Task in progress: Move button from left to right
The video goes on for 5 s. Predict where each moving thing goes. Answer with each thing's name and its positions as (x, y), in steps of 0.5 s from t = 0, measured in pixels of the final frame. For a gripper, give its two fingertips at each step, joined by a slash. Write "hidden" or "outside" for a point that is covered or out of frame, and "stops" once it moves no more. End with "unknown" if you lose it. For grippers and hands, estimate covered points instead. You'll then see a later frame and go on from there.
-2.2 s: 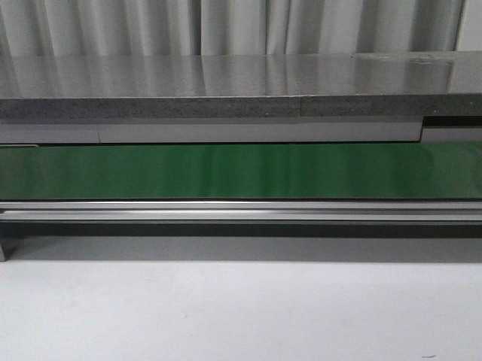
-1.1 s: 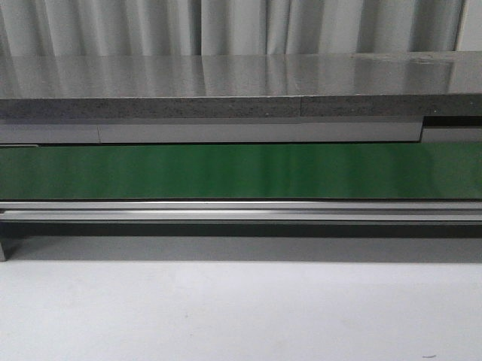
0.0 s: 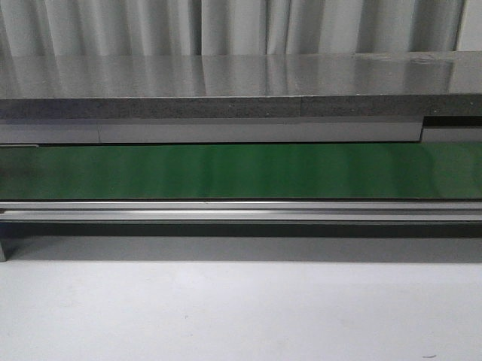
black push button with yellow cap: hidden (1, 156) (18, 157) (38, 159) (64, 160) (96, 160) (130, 160) (164, 159) (198, 159) (233, 159) (267, 159)

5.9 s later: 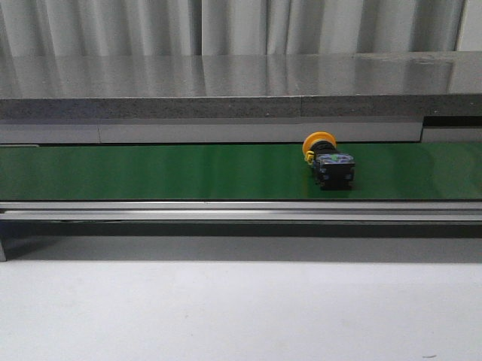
black push button with yellow cap: (329, 159) (364, 159) (402, 159) (441, 159) (456, 159) hidden hidden hidden hidden hidden hidden
robot's right gripper: outside outside outside (438, 132)/outside (443, 179)/(480, 178) (444, 118)/(479, 115) outside outside outside outside outside

